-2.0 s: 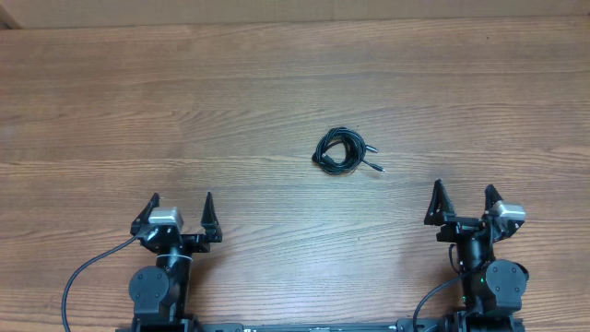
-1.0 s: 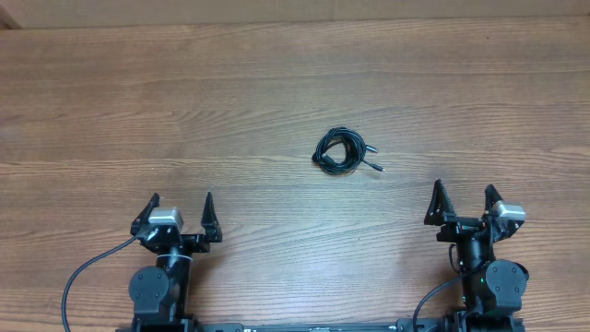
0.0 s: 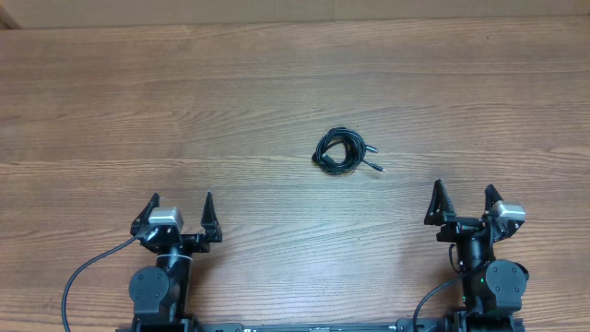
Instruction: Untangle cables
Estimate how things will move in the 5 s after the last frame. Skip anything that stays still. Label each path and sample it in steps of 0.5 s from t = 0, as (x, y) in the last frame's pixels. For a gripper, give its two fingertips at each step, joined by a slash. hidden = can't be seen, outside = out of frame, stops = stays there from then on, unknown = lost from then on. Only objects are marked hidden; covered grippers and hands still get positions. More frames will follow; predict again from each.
black coiled cable bundle: (341, 151) (341, 151) (341, 151) (341, 151) (341, 151) (341, 151) (341, 151) (337, 150) (315, 144) (293, 138) (300, 175)
robot's left gripper: (160, 195)/(208, 194) (160, 195)/(208, 194) (168, 189)/(217, 193) (173, 181)/(224, 192) (228, 140)/(272, 159) (291, 115)/(332, 141) (303, 113)/(335, 131) (306, 132)/(329, 145) (298, 138)/(299, 138) (260, 147)/(272, 145) (248, 168)/(286, 160)

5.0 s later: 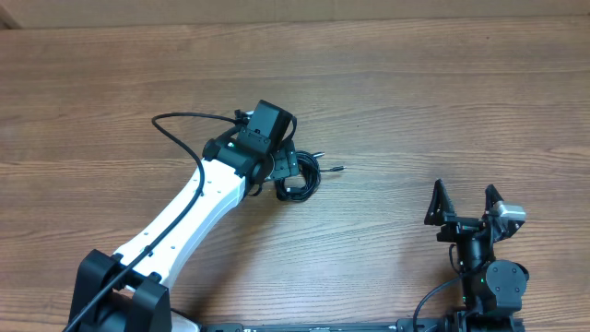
black coiled cable bundle: (300, 175) (300, 175) (294, 172) (287, 162) (288, 168) (291, 178) (294, 181) (302, 179) (309, 184) (304, 189) (300, 195)
robot's left gripper: (248, 168)/(286, 160) (259, 166)/(288, 164) (272, 172)/(274, 172) (260, 161)/(261, 161) (255, 174)/(257, 174) (266, 185)/(267, 185) (268, 183)/(269, 183) (277, 172)/(279, 172) (293, 185)/(295, 185) (285, 190)/(286, 190) (274, 186)/(275, 186)
robot's right gripper: (440, 182)/(487, 187) (440, 182)/(487, 187) (440, 182)/(487, 187) (440, 182)/(487, 187) (440, 182)/(487, 187) (432, 183)/(472, 186) (386, 219)/(396, 209) (377, 216)/(384, 221) (339, 213)/(350, 217) (330, 202)/(335, 205) (345, 208)/(349, 210)

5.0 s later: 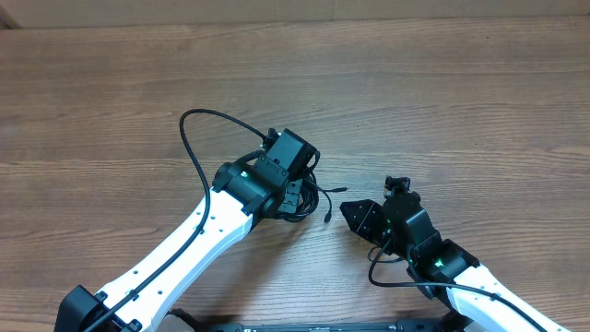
black coiled cable bundle: (300, 195) (299, 197) (302, 195) (304, 192) (302, 188) (295, 182) (289, 179) (297, 182) (301, 185) (309, 185) (290, 173)
robot's left gripper: (274, 186)/(275, 186) (274, 186)/(275, 186) (280, 181)/(281, 181) (283, 177)/(284, 177) (290, 179)/(290, 179) (269, 172)/(270, 173) (262, 171)/(263, 171) (270, 176)/(271, 176) (280, 179)/(281, 179) (288, 181)/(288, 181) (248, 163)/(249, 163)
robot's right gripper: (345, 208)/(349, 210) (343, 210)/(356, 218) (333, 214)/(355, 228) (319, 224)/(339, 247) (323, 200)/(339, 219) (333, 210)/(350, 234) (312, 203)/(320, 217) (316, 190)/(320, 201) (313, 183)/(314, 190) (312, 190)/(312, 190) (340, 189)/(340, 189)

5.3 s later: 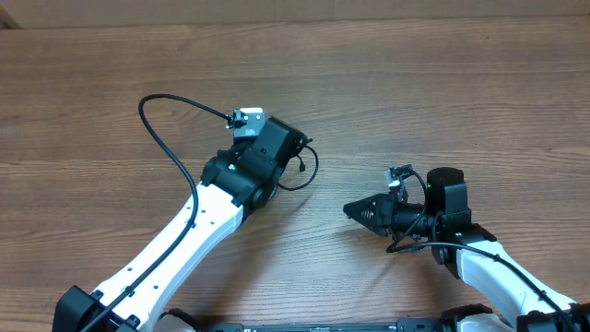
black coiled cable bundle: (279, 166) (296, 170) (295, 170) (283, 181) (293, 192) (310, 191) (313, 191) (310, 196) (310, 193) (323, 190) (337, 196)
robot's left gripper: (243, 155)/(243, 155) (264, 163)/(265, 163) (270, 163)/(271, 163) (256, 171)/(256, 171) (271, 179)/(272, 179) (292, 175)/(292, 175) (291, 171)/(291, 171) (284, 172)/(284, 172) (283, 171)/(283, 171) (299, 176)/(299, 176) (327, 188)/(327, 188)
robot's right gripper: (346, 210)/(348, 212) (323, 204)/(334, 213) (341, 210)/(354, 223) (325, 218)/(342, 217) (318, 212)/(342, 197) (316, 217)/(328, 210) (316, 220)/(316, 219) (310, 228)/(310, 228) (308, 215)/(308, 215) (317, 195)/(317, 195) (331, 193)/(332, 193)

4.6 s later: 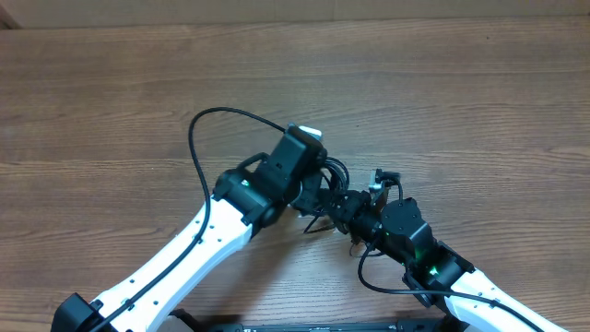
black coiled cable bundle: (326, 189) (339, 198) (343, 199) (327, 187) (312, 187) (314, 193) (314, 204) (313, 214) stops
robot's left gripper: (306, 177)/(306, 178) (336, 190)/(337, 191) (350, 194)/(350, 194) (318, 183)/(318, 183) (299, 181)/(299, 181) (301, 192)/(301, 192) (308, 204)/(308, 204) (307, 202)/(309, 206) (311, 173)/(320, 185) (314, 180)/(325, 189) (311, 168)/(323, 176)
robot's right gripper: (321, 194)/(321, 194) (333, 193)/(333, 193) (338, 187)/(339, 189) (327, 184)/(336, 192) (332, 189)/(350, 195) (331, 200)/(361, 200) (327, 207)/(354, 196) (330, 204)/(331, 203) (334, 202)/(334, 202) stops

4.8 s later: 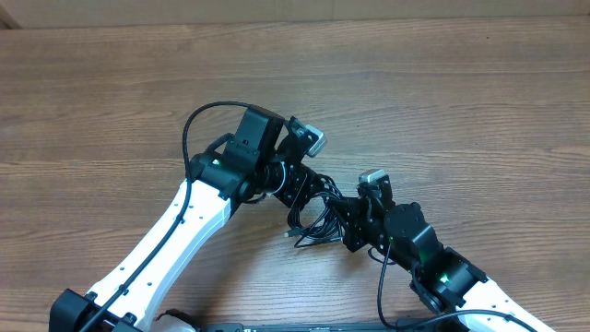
robot's left gripper: (308, 176)/(320, 185) (311, 174)/(319, 178) (299, 184)/(308, 188) (298, 188)/(298, 188) (291, 159)/(291, 159) (279, 153)/(279, 153) (244, 156)/(262, 151) (282, 178)/(299, 181) (292, 188)/(304, 190) (275, 179)/(277, 179) (277, 180)/(291, 182)
robot's right gripper: (334, 202)/(335, 202) (333, 204)/(333, 204) (332, 207)/(332, 207) (331, 207)/(331, 207) (333, 208)/(333, 208) (335, 215)/(335, 215) (337, 225)/(337, 225) stops

